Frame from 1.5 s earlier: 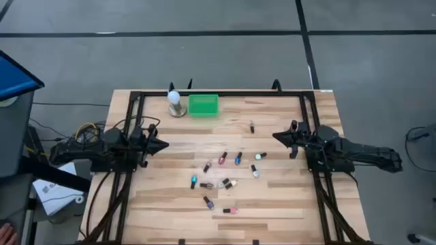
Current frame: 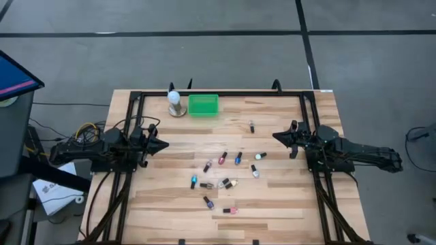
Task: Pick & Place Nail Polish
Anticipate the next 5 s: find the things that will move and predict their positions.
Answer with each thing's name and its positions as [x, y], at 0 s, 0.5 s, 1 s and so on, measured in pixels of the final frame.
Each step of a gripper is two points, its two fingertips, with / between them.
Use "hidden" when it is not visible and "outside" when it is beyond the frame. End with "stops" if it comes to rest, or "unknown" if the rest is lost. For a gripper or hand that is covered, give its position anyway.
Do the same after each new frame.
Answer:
robot's right gripper: [273, 135]/[273, 134] [273, 135]/[273, 134] [273, 134]/[273, 134] [279, 120]/[279, 120] [267, 112]/[269, 111] [250, 130]/[259, 126] [245, 133]/[255, 129] [248, 131]/[252, 129] [249, 131]/[251, 130] [235, 112]/[236, 112] [212, 102]/[213, 101]

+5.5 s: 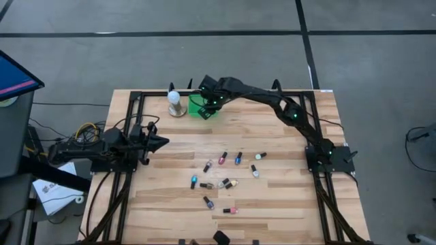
robot's left gripper: [170, 141]/[170, 141] [172, 142]/[172, 142] [173, 139]/[173, 140] [171, 137]/[171, 137] [170, 136]/[170, 136] [170, 136]/[170, 136] [169, 135]/[169, 136] [169, 133]/[169, 133] [184, 154]/[184, 154] [190, 170]/[190, 170] [194, 180]/[194, 180]
robot's right gripper: [207, 112]/[208, 111] [208, 110]/[209, 109] [211, 101]/[213, 100] [210, 101]/[211, 99] [213, 103]/[214, 101] [213, 103]/[214, 101] [212, 105]/[213, 102] [219, 97]/[221, 91] [249, 81]/[252, 74] [305, 79]/[306, 74] [329, 90]/[330, 86]

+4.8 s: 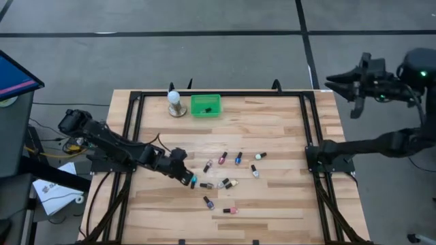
robot's left gripper: [189, 176]/[189, 176] [194, 181]/[194, 181] [193, 185]/[194, 186] [191, 182]/[199, 185] [191, 182]/[197, 185] [187, 184]/[192, 186] [189, 183]/[191, 184] [199, 142]/[201, 142] [213, 104]/[215, 105] [209, 101]/[210, 102] [208, 106]/[210, 107]
robot's right gripper: [326, 84]/[327, 80] [335, 98]/[336, 94] [346, 103]/[346, 99] [347, 106]/[347, 103] [346, 107]/[347, 103] [346, 107]/[347, 103] [347, 106]/[347, 103] [347, 103]/[348, 100] [351, 97]/[351, 94] [353, 93]/[354, 90] [353, 92]/[354, 90]

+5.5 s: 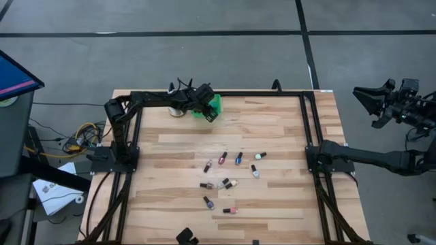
robot's left gripper: [207, 105]/[211, 109] [208, 113]/[212, 121] [203, 149]/[205, 161] [205, 164]/[210, 175] [204, 165]/[210, 175] [204, 166]/[207, 170] [205, 163]/[206, 164] [207, 131]/[208, 132] [208, 102]/[210, 103] [209, 101]/[210, 103] [208, 107]/[209, 108]

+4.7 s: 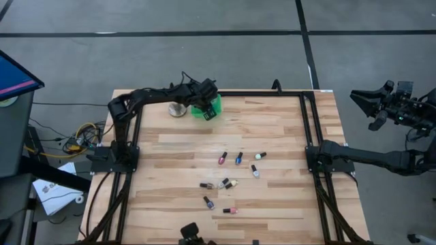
robot's left gripper: [208, 103]/[209, 105] [207, 107]/[208, 109] [207, 106]/[208, 110] [210, 99]/[214, 108] [219, 119]/[223, 129] [221, 145]/[225, 154] [221, 153]/[225, 161] [221, 157]/[223, 161] [220, 150]/[222, 153] [212, 104]/[214, 107] [206, 98]/[209, 101]

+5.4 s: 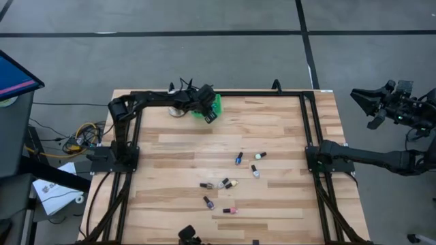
blue nail polish bottle: [238, 159] [238, 159] [238, 159] [238, 159] [238, 159] [238, 159] [238, 159] [238, 154] [239, 150] [240, 148] hidden
robot's left gripper: [207, 105]/[210, 108] [208, 106]/[211, 110] [208, 106]/[212, 111] [217, 102]/[222, 109] [233, 127]/[237, 137] [238, 147]/[243, 157] [234, 158]/[240, 167] [234, 152]/[240, 160] [235, 149]/[238, 153] [235, 152]/[237, 155] [236, 140]/[244, 151]
robot's right gripper: [351, 93]/[352, 91] [351, 93]/[352, 91] [351, 93]/[352, 91] [351, 93]/[352, 91] [351, 93]/[352, 91] [347, 96]/[349, 94] [347, 97]/[348, 95] [346, 99]/[347, 97] stops

